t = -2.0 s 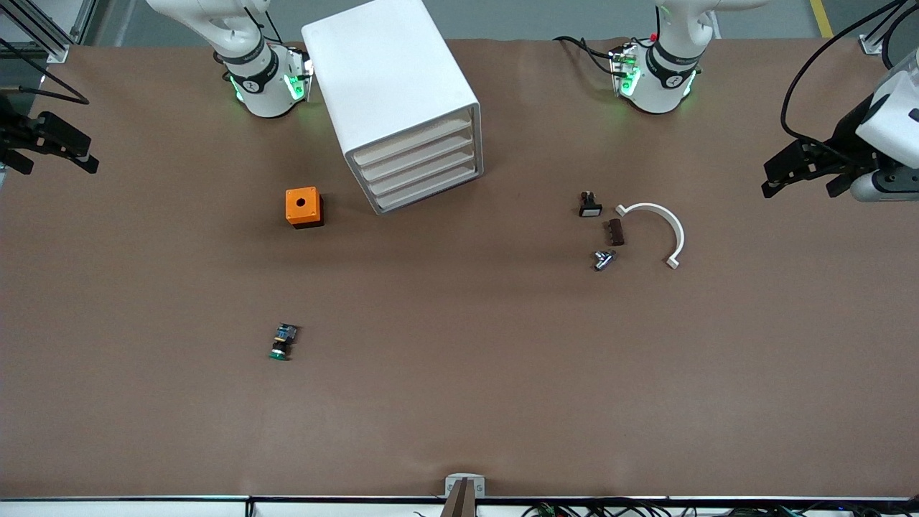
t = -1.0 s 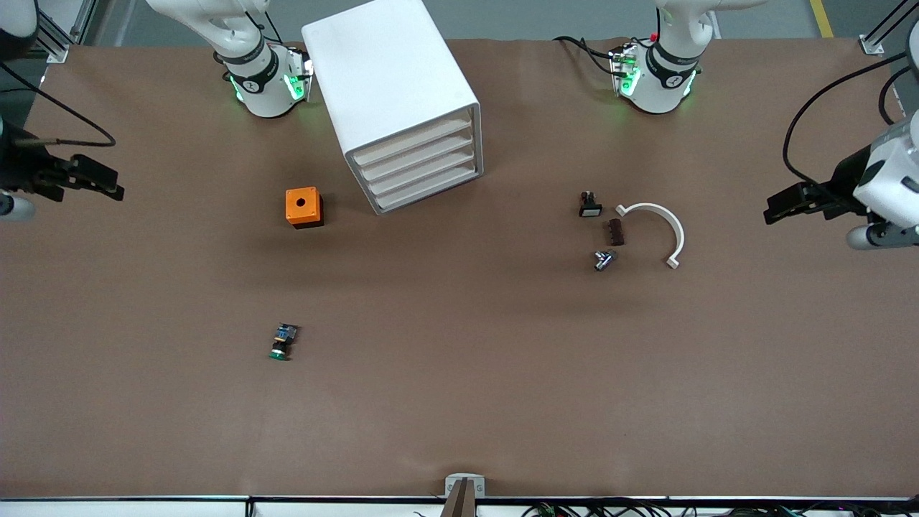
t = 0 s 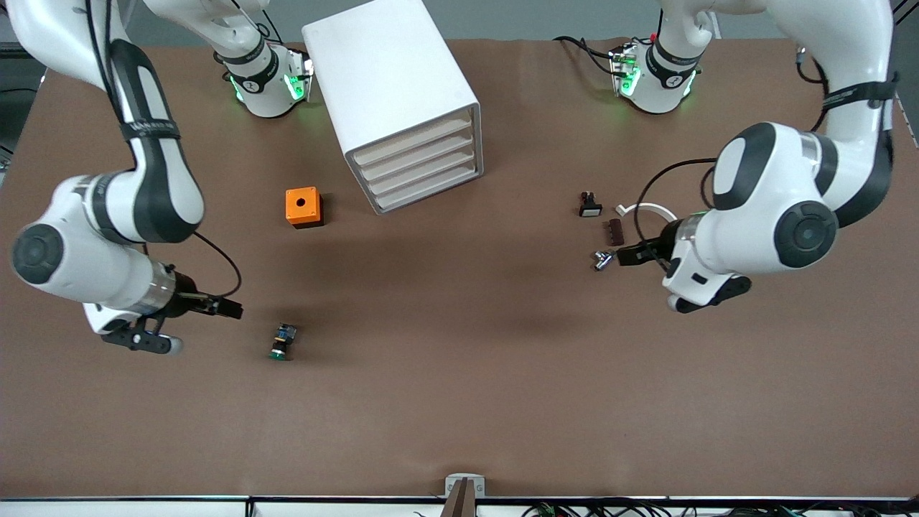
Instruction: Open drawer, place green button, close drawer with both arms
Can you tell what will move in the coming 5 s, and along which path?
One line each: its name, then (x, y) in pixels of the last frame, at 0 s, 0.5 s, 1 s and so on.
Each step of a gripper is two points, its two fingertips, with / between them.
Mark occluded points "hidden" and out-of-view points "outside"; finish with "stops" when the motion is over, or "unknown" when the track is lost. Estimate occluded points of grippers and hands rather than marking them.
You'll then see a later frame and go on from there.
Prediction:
green push button: (283, 342) (283, 342) (282, 342) (281, 342) (273, 341) (259, 338) (249, 333) (245, 332) (240, 330) (235, 329) (293, 293)
white drawer: (409, 155) (409, 155) (409, 155) (409, 155) (409, 155) (409, 155) (409, 155) (410, 157) (416, 168) (423, 180) (426, 185)
robot's left gripper: (623, 253)/(666, 239) (531, 251)/(557, 215) (488, 235)/(497, 198) (471, 201)/(472, 171) (458, 181)/(459, 160) (451, 166)/(452, 152) (449, 157)/(449, 153) (449, 156)/(449, 153) (455, 176)/(455, 173) (464, 197)/(464, 194) (473, 212)/(473, 207)
robot's right gripper: (197, 305)/(237, 313) (237, 322)/(273, 332) (267, 327)/(301, 338) (271, 330)/(295, 337) (281, 330)/(293, 334) (256, 326)/(269, 331) (249, 319)/(263, 324) (247, 318)/(260, 323) (242, 319)/(255, 324) (238, 314)/(251, 320) (299, 281)/(311, 291)

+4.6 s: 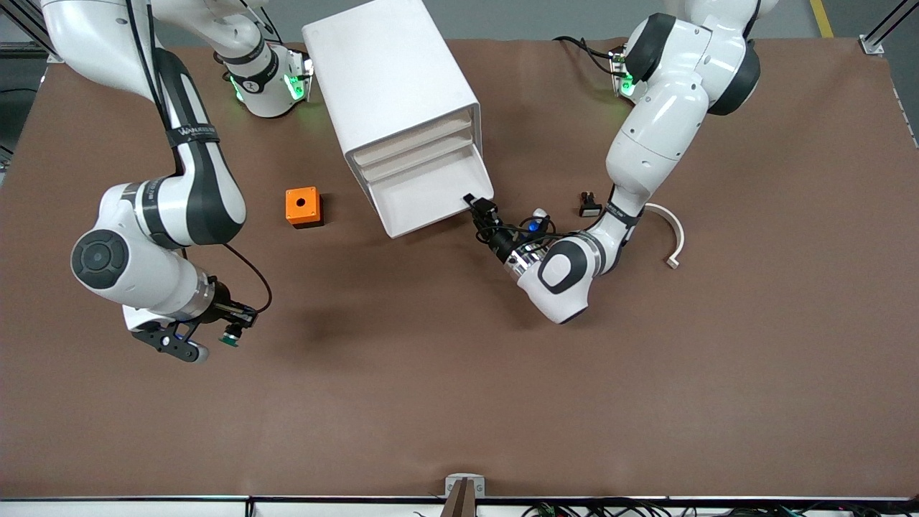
green push button: (234, 329) (300, 288) (366, 248) (424, 213) (445, 203) (459, 196) (461, 195) (461, 195) (461, 195) hidden hidden
robot's left gripper: (465, 199)/(465, 195) (473, 212)/(473, 208) (470, 234)/(477, 210) (465, 244)/(486, 212) (473, 272)/(501, 244) (480, 307)/(508, 280) (485, 314)/(513, 287) (493, 322)/(523, 297) (479, 313)/(510, 288) (448, 271)/(480, 250) (429, 234)/(462, 217)
robot's right gripper: (239, 314)/(252, 320) (313, 275)/(324, 285) (403, 226)/(413, 237) (430, 204)/(437, 216) (456, 197)/(462, 208) (466, 185)/(472, 197) (458, 177)/(476, 209) (359, 206)/(394, 236) (180, 245)/(228, 257) (78, 236)/(133, 237) (49, 234)/(104, 233)

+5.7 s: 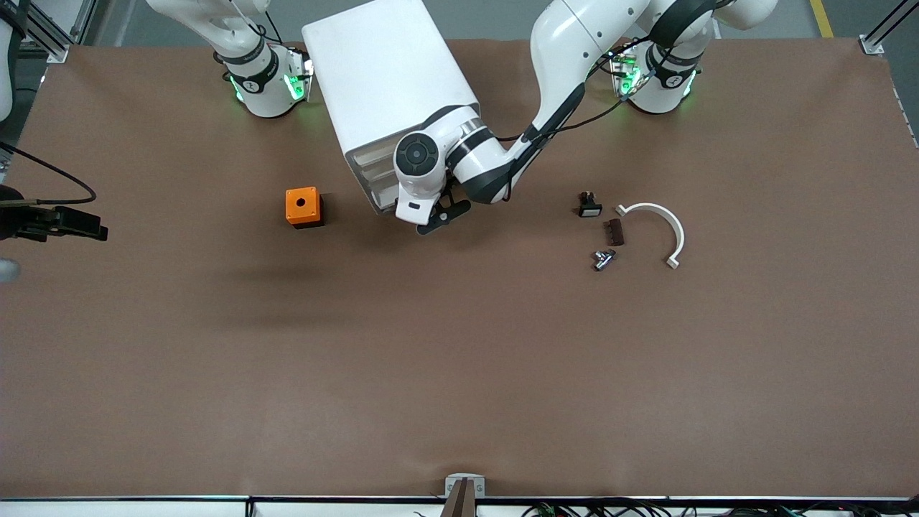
robot's left gripper: (411, 207)/(443, 189) (405, 201)/(434, 182) (401, 201)/(430, 181) (407, 222)/(435, 199) (473, 285)/(501, 254) (610, 309)/(642, 278) (678, 308)/(716, 283) (731, 278)/(780, 266) (762, 232)/(813, 227) (772, 217)/(824, 212) (790, 201)/(846, 198)
robot's right gripper: (48, 235)/(104, 234) (38, 207)/(95, 205) (28, 198)/(86, 197) (18, 186)/(79, 185) (6, 172)/(68, 170) (15, 165)/(75, 164) (29, 158)/(88, 157) (37, 159)/(96, 157) (33, 165)/(92, 164) (25, 169)/(87, 168) (24, 170)/(86, 168)

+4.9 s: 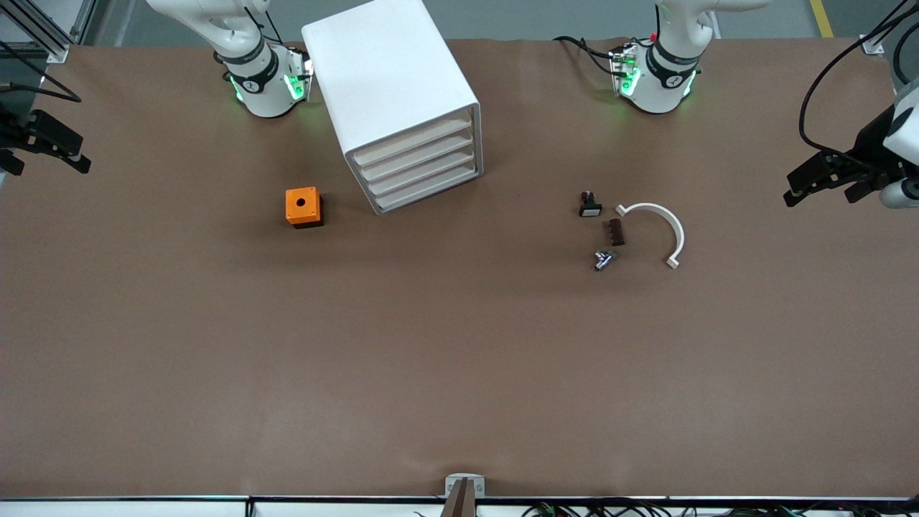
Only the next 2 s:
robot's left gripper: (789, 203)/(845, 199) (776, 211)/(835, 209) (769, 204)/(828, 204) stops

